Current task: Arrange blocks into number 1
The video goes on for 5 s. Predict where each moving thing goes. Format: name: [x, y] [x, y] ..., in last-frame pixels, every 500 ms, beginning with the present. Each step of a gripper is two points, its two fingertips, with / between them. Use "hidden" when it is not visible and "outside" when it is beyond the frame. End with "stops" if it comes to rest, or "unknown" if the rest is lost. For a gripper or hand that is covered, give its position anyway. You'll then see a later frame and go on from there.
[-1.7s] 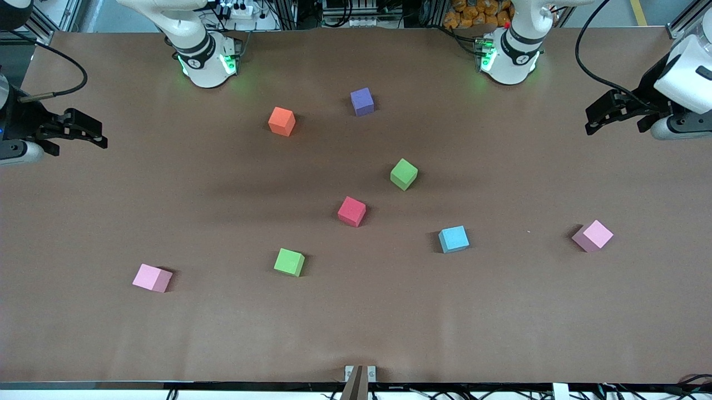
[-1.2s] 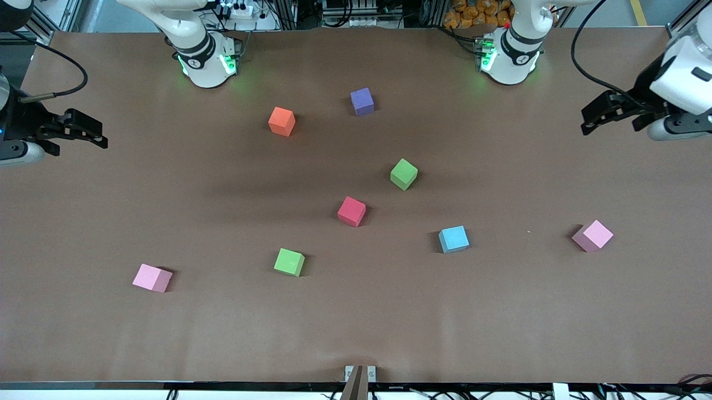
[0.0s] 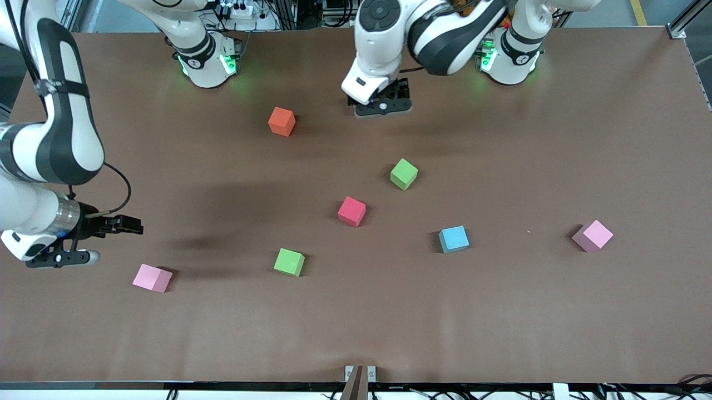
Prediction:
purple block: hidden hidden [362, 102] [362, 102] [362, 102] [356, 95] [350, 88] [349, 87] hidden [349, 87] [349, 87]
pink block: [152, 278] [152, 278] [152, 278] [152, 278] [152, 278] [152, 278] [152, 278] [154, 278] [163, 278] [193, 269] [244, 237]
robot's left gripper: [360, 109]/[393, 104] [346, 100]/[374, 98] [346, 102]/[373, 97] [349, 106]/[375, 99] [351, 107]/[368, 101] [345, 95]/[361, 90] [341, 89]/[356, 86] [334, 90]/[359, 85] [339, 127]/[366, 118] [392, 186]/[413, 166] [398, 189]/[415, 167]
robot's right gripper: [105, 234]/[140, 231] [95, 266]/[129, 263] [108, 290]/[141, 288] [124, 289]/[155, 288] [128, 285]/[157, 287] [138, 276]/[164, 280] [145, 275]/[163, 278] [146, 274]/[163, 277] [153, 275]/[169, 278] [188, 268]/[205, 272] [231, 235]/[249, 237]

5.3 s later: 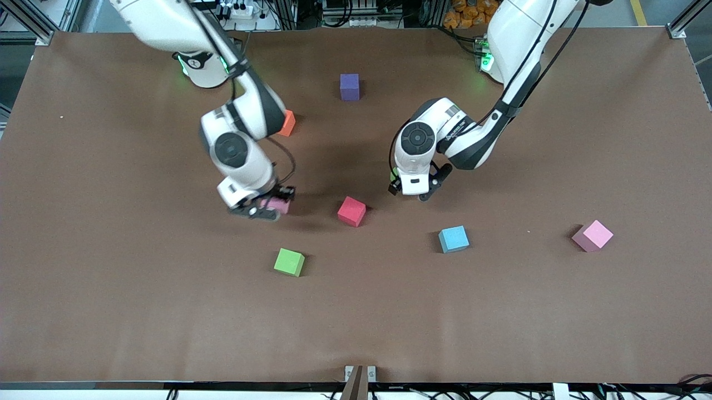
pink block: [275, 202] [323, 164] [345, 137] [348, 118] [350, 108] [350, 107] [350, 108] [350, 109] hidden hidden hidden
green block: [404, 173] [402, 175] [397, 176] [393, 176] [393, 176] [393, 176] [393, 176] [389, 173] [379, 164] [367, 151] [356, 138]
robot's left gripper: [398, 189]/[416, 167] [395, 189]/[412, 169] [394, 186]/[406, 173] [389, 186]/[400, 174] [388, 186]/[400, 173] [388, 186]/[400, 173] [388, 186]/[400, 173] [386, 186]/[398, 173] [365, 171]/[380, 162] [351, 153]/[368, 150] [345, 139]/[361, 137]
robot's right gripper: [266, 199]/[284, 201] [317, 162]/[335, 164] [337, 133]/[354, 134] [341, 114]/[358, 115] [343, 104]/[359, 105] [343, 103]/[359, 104] [338, 100]/[363, 102] [329, 117]/[356, 123] [276, 166]/[306, 176] [246, 206]/[276, 218] [249, 233]/[279, 244]

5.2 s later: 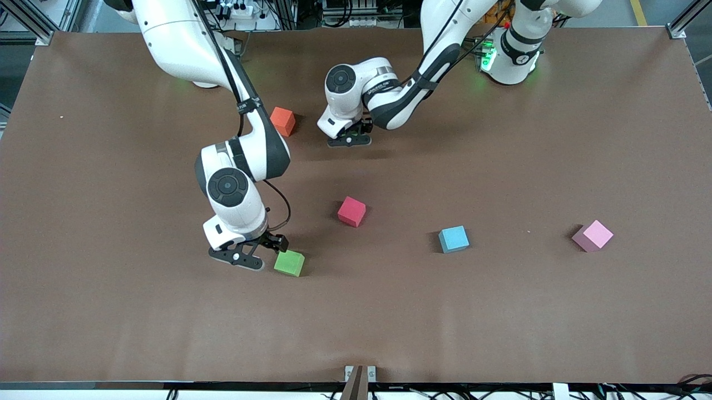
green block: [289, 262] [289, 262] [289, 262] [290, 263] [290, 264] [295, 257] [304, 242] [326, 192] [342, 155] [346, 142] [346, 141]
robot's left gripper: [343, 136]/[359, 135] [340, 132]/[357, 131] [339, 129]/[356, 128] [334, 127]/[360, 126] [342, 151]/[370, 147] [386, 196]/[415, 186] [435, 225]/[466, 218] [441, 234]/[473, 229] [426, 234]/[459, 235] [388, 218]/[420, 223] [354, 211]/[384, 221]
robot's right gripper: [246, 241]/[277, 250] [256, 252]/[287, 257] [269, 261]/[299, 264] [272, 264]/[302, 267] [276, 264]/[306, 267] [277, 263]/[303, 265] [295, 249]/[315, 249] [315, 193]/[334, 194] [335, 152]/[353, 153] [338, 139]/[356, 141] [334, 138]/[358, 141]

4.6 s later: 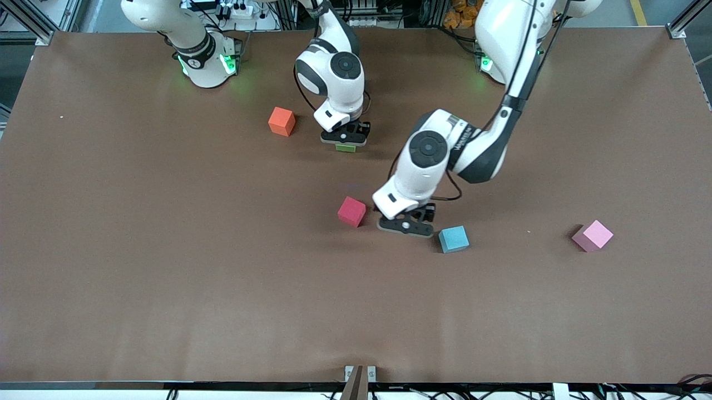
red block: [352, 211] [352, 211] [352, 211] [352, 211] [351, 211] [347, 207] [340, 195] [346, 177] [346, 172] [345, 168] [344, 164]
robot's left gripper: [383, 217]/[415, 222] [352, 211]/[382, 221] [342, 212]/[370, 223] [337, 206]/[363, 220] [337, 203]/[362, 218] [341, 208]/[356, 217] [328, 194]/[346, 197] [337, 177]/[354, 178] [336, 172]/[353, 173] [333, 166]/[350, 167] [333, 164]/[350, 165]
robot's right gripper: [338, 139]/[355, 141] [333, 138]/[359, 141] [320, 152]/[348, 157] [253, 187]/[283, 192] [190, 204]/[221, 209] [162, 201]/[193, 204] [149, 196]/[180, 196] [134, 200]/[166, 199] [124, 201]/[156, 200] [108, 197]/[143, 195] [78, 166]/[118, 163]

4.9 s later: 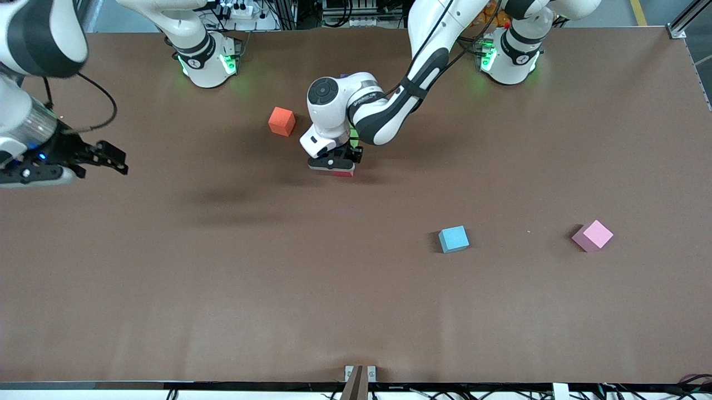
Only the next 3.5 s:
robot's left gripper: [333, 164]/[350, 166] [333, 163]/[351, 164] [322, 161]/[351, 161] [341, 182]/[375, 180] [429, 214]/[469, 210] [534, 207]/[579, 201] [578, 167]/[624, 161] [584, 134]/[632, 129]
robot's right gripper: [86, 173]/[125, 170] [52, 134]/[96, 131] [52, 135]/[96, 131] [54, 136]/[97, 132] [53, 136]/[97, 132] [52, 136]/[96, 133] [38, 134]/[84, 131] [38, 135]/[84, 131]

